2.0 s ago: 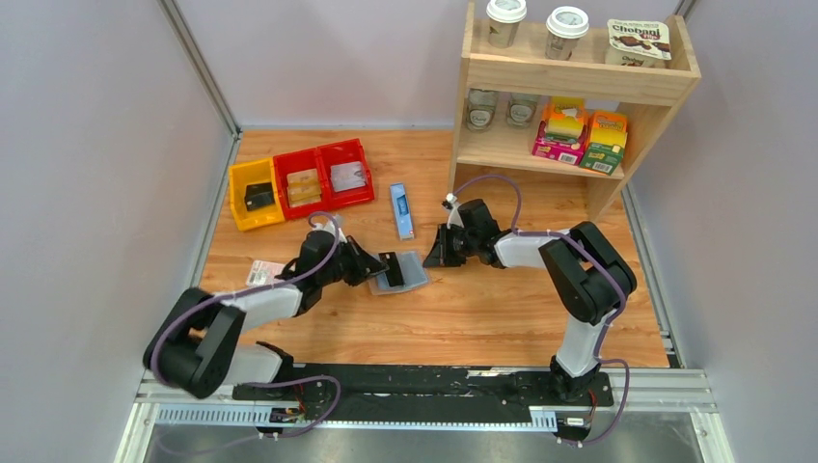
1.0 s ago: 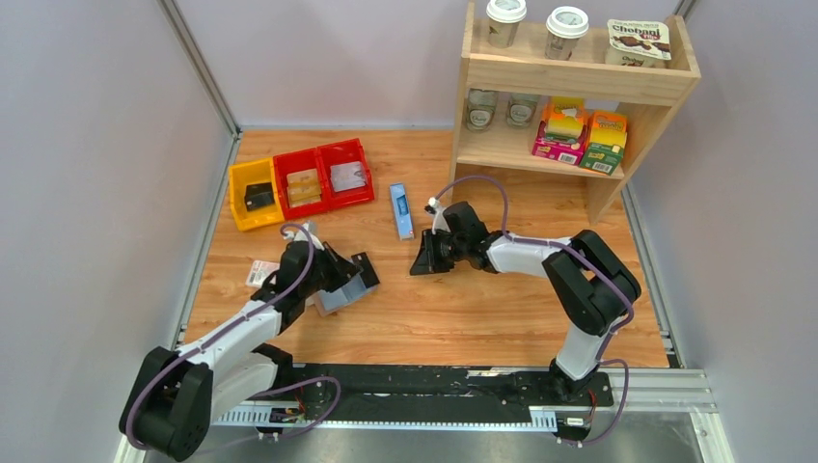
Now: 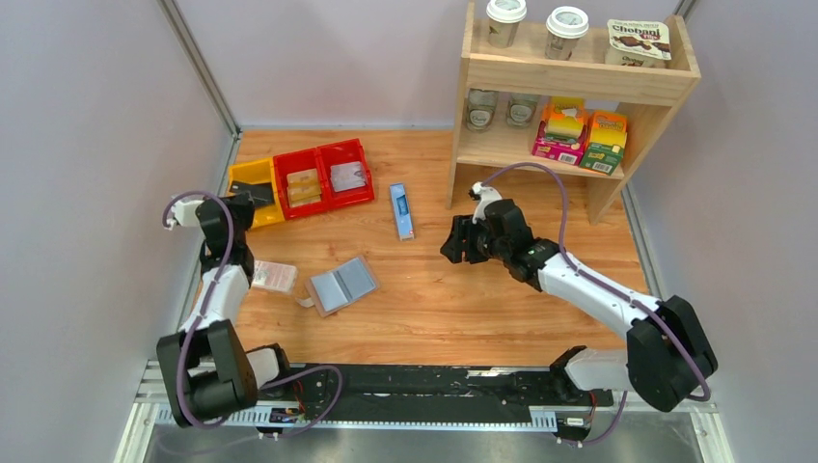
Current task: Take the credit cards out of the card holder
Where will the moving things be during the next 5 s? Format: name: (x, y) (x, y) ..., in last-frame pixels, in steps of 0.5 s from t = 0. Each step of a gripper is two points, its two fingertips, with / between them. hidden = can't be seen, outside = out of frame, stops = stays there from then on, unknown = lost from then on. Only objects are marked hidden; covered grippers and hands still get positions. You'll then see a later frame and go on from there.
blue-grey card holder: (343, 285) (343, 285) (343, 285) (343, 285) (343, 285) (343, 285) (346, 283) (385, 273) (398, 276) stops
robot's left gripper: (245, 193)/(245, 193) (245, 183)/(245, 183) (253, 184)/(253, 184) (261, 191)/(259, 186) (266, 193)/(266, 185) (336, 250)/(343, 245) (341, 288)/(347, 286) (384, 272)/(386, 271) (397, 279)/(400, 279) (376, 286)/(380, 285) (370, 289)/(373, 289)
robot's right gripper: (442, 250)/(460, 247) (456, 247)/(482, 244) (462, 243)/(488, 241) (462, 244)/(488, 242) (462, 244)/(488, 242) (455, 252)/(477, 250) (438, 259)/(459, 255) (434, 261)/(454, 258) (421, 257)/(439, 253) (403, 260)/(414, 257) (399, 268)/(410, 264)

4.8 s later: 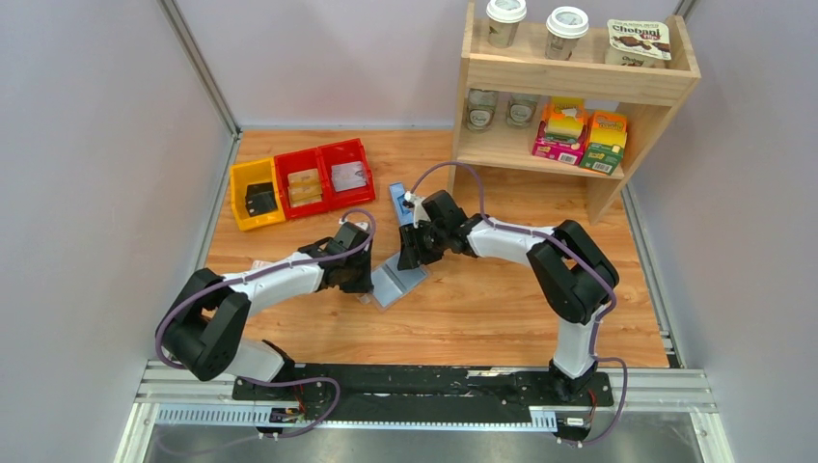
blue-grey card holder: (397, 279) (397, 279) (397, 279) (409, 278) (419, 274) stops
robot's left gripper: (369, 289)/(373, 289) (371, 289)/(374, 289) (372, 289)/(375, 289) (380, 286)/(383, 286) (395, 284)/(397, 284) (393, 285)/(396, 285) (393, 285)/(396, 285) (394, 285)/(396, 285) (394, 285)/(396, 285) (393, 285)/(395, 285) (381, 289)/(384, 290)
robot's right gripper: (400, 267)/(411, 263) (406, 264)/(420, 259) (405, 271)/(418, 265) (404, 272)/(418, 266) (415, 262)/(434, 254) (414, 268)/(433, 259) (414, 270)/(435, 259) (415, 269)/(437, 258) (416, 271)/(436, 259) (410, 272)/(428, 260) (409, 280)/(427, 269)

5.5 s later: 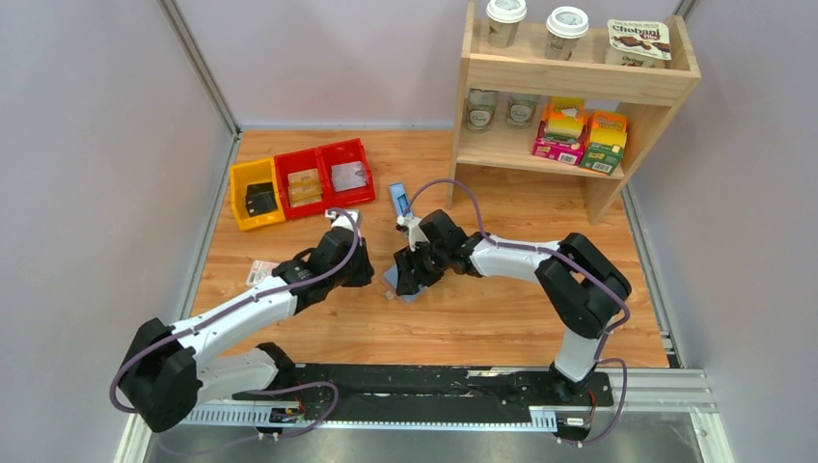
black credit card: hidden hidden (420, 269) (414, 276) (414, 277) (414, 278) (414, 278) (412, 276) (405, 277) stops
robot's left gripper: (369, 271)/(374, 271) (402, 268)/(405, 268) (396, 279)/(399, 279) (386, 267)/(393, 267) (395, 264)/(402, 263) (396, 278)/(403, 275) (401, 277)/(407, 274) (403, 275)/(403, 275) (394, 276)/(394, 276) stops
robot's right gripper: (397, 293)/(411, 284) (422, 256)/(437, 250) (426, 265)/(435, 263) (426, 269)/(436, 267) (420, 266)/(425, 265) (419, 270)/(422, 269) (418, 270)/(421, 269) stops

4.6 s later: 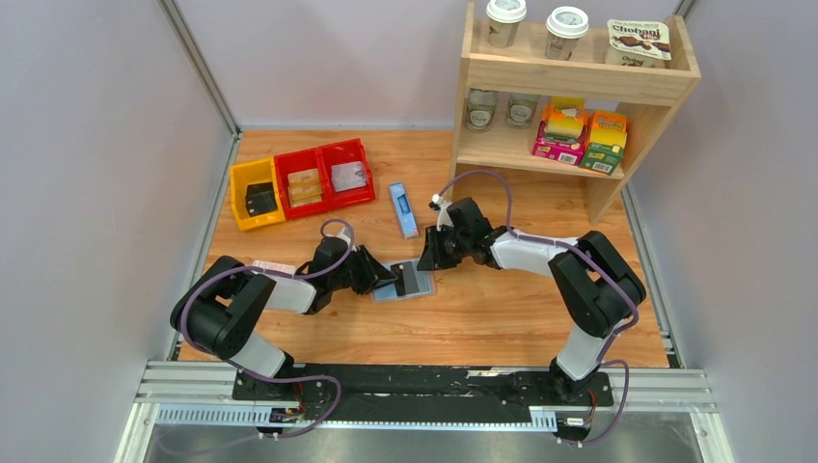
black credit card: (404, 279) (405, 279) (400, 276) (374, 260) (348, 244) (300, 216) (266, 201) (259, 197) (259, 197) hidden (259, 198)
robot's left gripper: (392, 280)/(397, 275) (394, 279)/(399, 275) (397, 276)/(399, 275) (386, 273)/(386, 273) (346, 247)/(346, 247) (295, 217)/(295, 217) (249, 198)/(249, 198) (250, 185)/(250, 185) (258, 192)/(256, 184) (263, 190)/(260, 177) (342, 208)/(351, 199)
robot's right gripper: (418, 267)/(422, 267) (413, 268)/(417, 267) (415, 271)/(417, 271) (416, 271)/(418, 270) (416, 271)/(422, 271) (427, 235)/(451, 232) (445, 237)/(473, 237) (450, 239)/(480, 238) (451, 240)/(481, 239) (445, 243)/(474, 241) (426, 259)/(453, 260)

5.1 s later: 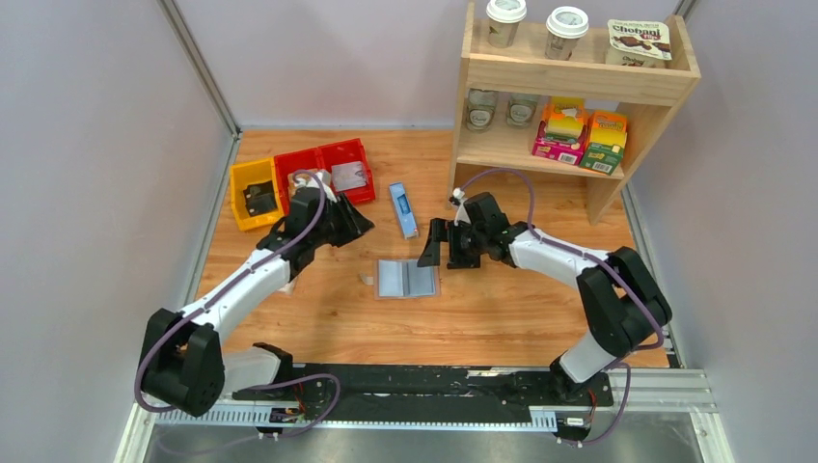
robot's left gripper: (361, 228)/(371, 223) (381, 267)/(388, 265) (385, 281)/(390, 279) (385, 283)/(390, 281) (385, 283)/(389, 282) (379, 282)/(384, 281) (357, 275)/(364, 272) (371, 279)/(375, 277) (381, 282)/(385, 281) (384, 267)/(389, 264) (394, 270)/(398, 268)
robot's right gripper: (419, 264)/(446, 266) (403, 273)/(432, 274) (398, 273)/(426, 274) (394, 271)/(422, 271) (383, 274)/(409, 273) (377, 275)/(403, 275) (360, 274)/(383, 275) (370, 267)/(390, 276) (374, 264)/(395, 272) (386, 261)/(408, 268) (390, 260)/(413, 267)

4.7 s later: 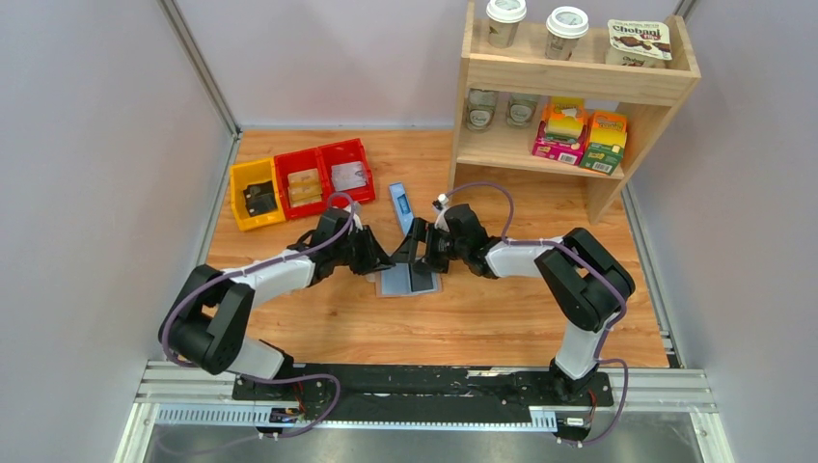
robot's left gripper: (391, 265)/(395, 263) (388, 274)/(392, 272) (386, 276)/(390, 274) (396, 264)/(400, 262) (405, 265)/(408, 262) (405, 270)/(409, 267) (407, 272)/(411, 268) (410, 269)/(412, 267) (410, 269)/(410, 269) (401, 274)/(401, 274) (399, 277)/(399, 277)
robot's right gripper: (390, 260)/(413, 267) (390, 262)/(412, 267) (386, 267)/(406, 271) (387, 271)/(404, 277) (396, 263)/(415, 269) (408, 265)/(432, 267) (406, 267)/(431, 269) (406, 267)/(430, 269) (407, 266)/(430, 268) (406, 265)/(429, 268) (398, 255)/(419, 257)

